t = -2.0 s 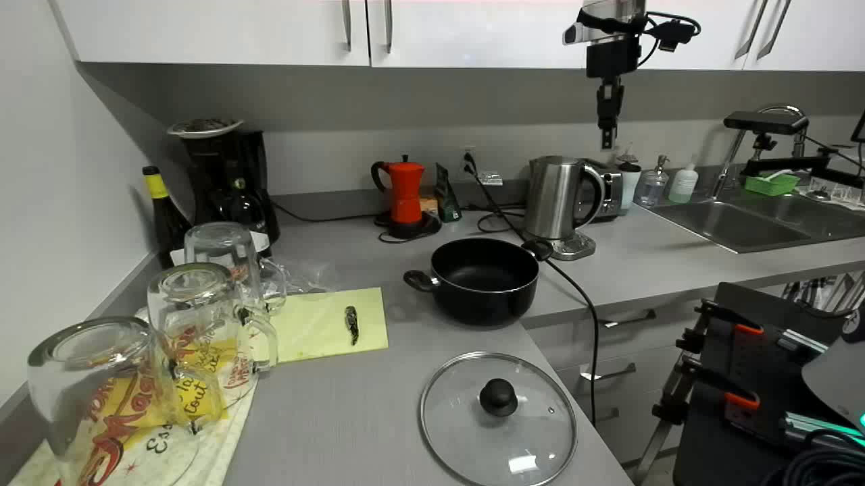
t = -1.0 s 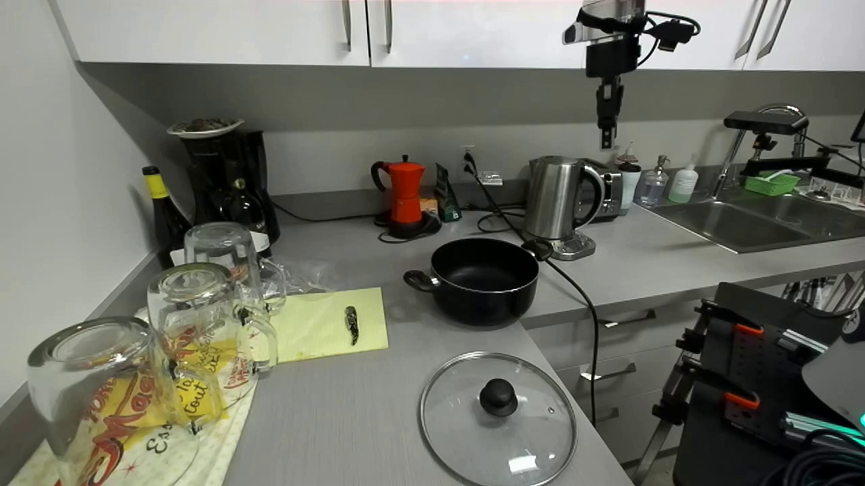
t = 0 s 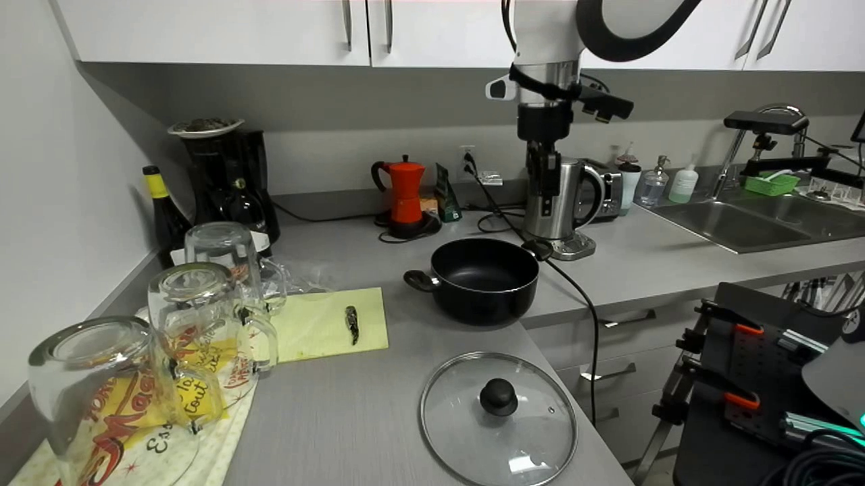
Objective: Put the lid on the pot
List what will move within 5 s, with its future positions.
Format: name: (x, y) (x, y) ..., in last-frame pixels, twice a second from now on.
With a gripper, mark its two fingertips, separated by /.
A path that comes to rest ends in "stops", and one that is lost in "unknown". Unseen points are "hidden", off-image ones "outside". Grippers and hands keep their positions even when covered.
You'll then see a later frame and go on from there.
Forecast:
gripper: (533, 196)/(543, 217) (506, 238)/(526, 264) (479, 277)/(504, 306) (472, 319)/(502, 349) (465, 364)/(499, 399) (464, 387)/(497, 424) (464, 382)/(491, 422) (473, 379)/(495, 422) (484, 376)/(501, 414) (486, 375)/(496, 398) (486, 370)/(496, 393)

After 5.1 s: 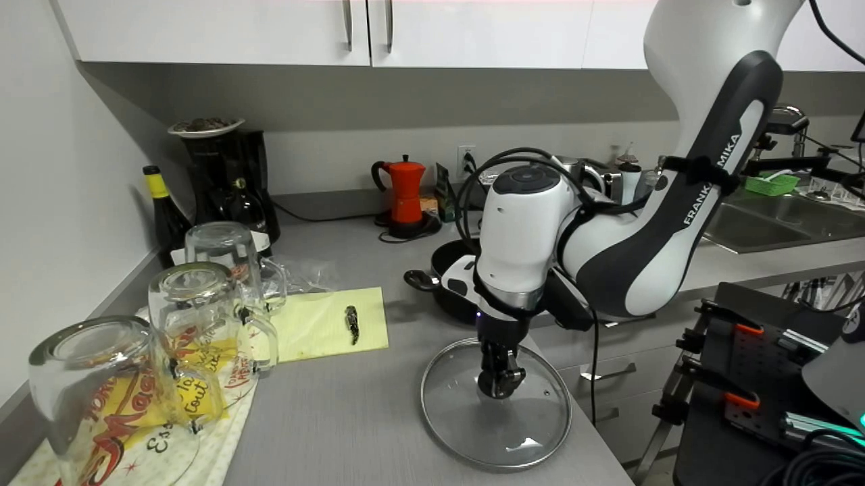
glass lid with black knob: (496, 402) (481, 379) (472, 328) (475, 272) (488, 234) (482, 223) (476, 236) (478, 244) (478, 249) (478, 253) (480, 257)
gripper: (485, 369)/(495, 392) (471, 346)/(481, 371) (465, 296)/(472, 318) (471, 244)/(475, 261) (484, 210)/(488, 223) (477, 199)/(481, 210) (470, 216)/(473, 225) (473, 224)/(476, 234) (472, 228)/(475, 238) (471, 231)/(473, 242) (476, 238)/(478, 248)

